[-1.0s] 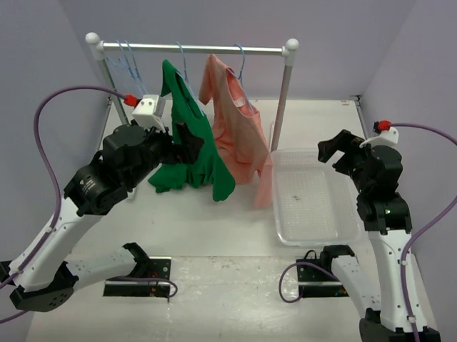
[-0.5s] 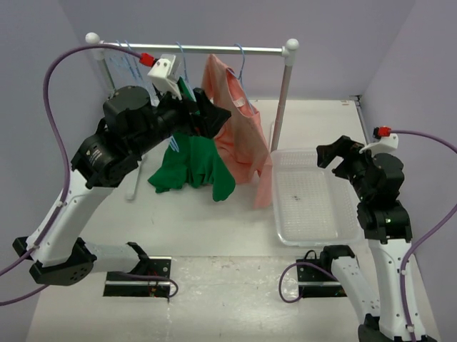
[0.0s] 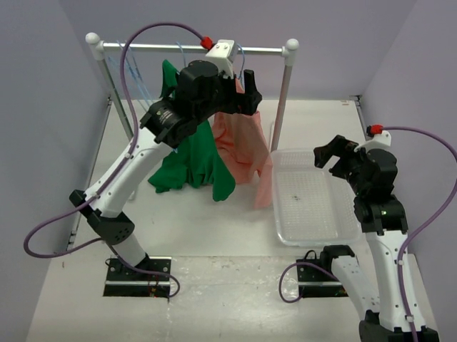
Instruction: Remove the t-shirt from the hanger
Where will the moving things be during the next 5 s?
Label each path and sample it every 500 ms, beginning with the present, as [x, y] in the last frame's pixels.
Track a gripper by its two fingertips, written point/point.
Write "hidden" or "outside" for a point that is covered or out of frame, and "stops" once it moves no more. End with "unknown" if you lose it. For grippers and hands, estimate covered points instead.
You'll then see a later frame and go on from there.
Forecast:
pink t-shirt: [238, 131] [238, 132] [237, 134] [237, 135] [217, 150] [205, 187] [203, 189] [212, 180] [215, 200] [221, 205] [224, 205]
light blue wire hanger: [241, 87] [242, 88] [244, 92] [239, 94] [210, 111] [202, 162] [193, 166] [186, 156] [208, 138] [222, 111] [228, 89]
robot's left gripper: [231, 92]/[260, 97] [232, 80]/[260, 80] [248, 83]/[249, 83] [245, 79]/[245, 79] [218, 103]/[218, 103] [203, 161]/[203, 161] [195, 166]/[195, 166] [182, 166]/[182, 166] [199, 144]/[199, 144] [219, 103]/[219, 103] [230, 86]/[230, 86]
robot's right gripper: [316, 148]/[341, 156] [317, 149]/[342, 157] [317, 149]/[343, 157] [313, 150]/[338, 156] [297, 155]/[321, 153] [264, 163]/[283, 147] [257, 141]/[257, 141] [296, 123]/[296, 123] [255, 157]/[255, 157] [264, 165]/[265, 165] [270, 165]/[271, 165]

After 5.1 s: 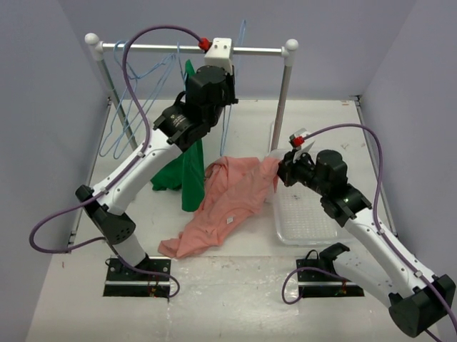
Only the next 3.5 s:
pink t-shirt: [224, 204] [226, 204] [227, 204] [253, 178] [320, 140] [337, 166] [315, 191] [314, 196]
light blue wire hanger: [230, 84] [225, 99] [224, 102] [220, 100] [221, 102] [221, 100] [224, 102] [225, 101]
robot's left gripper: [230, 80]/[230, 80] [228, 89]/[228, 89] [210, 97]/[238, 99] [191, 107]/[221, 114] [184, 126]/[212, 132] [178, 126]/[207, 132] [178, 127]/[207, 133] [169, 137]/[198, 140]
robot's right gripper: [271, 165]/[271, 165] [275, 166]/[275, 166] [277, 165]/[277, 164] [290, 124]/[290, 124] [416, 8]/[417, 8] [350, 84]/[351, 84] [302, 166]/[324, 175] [313, 146]/[339, 155]

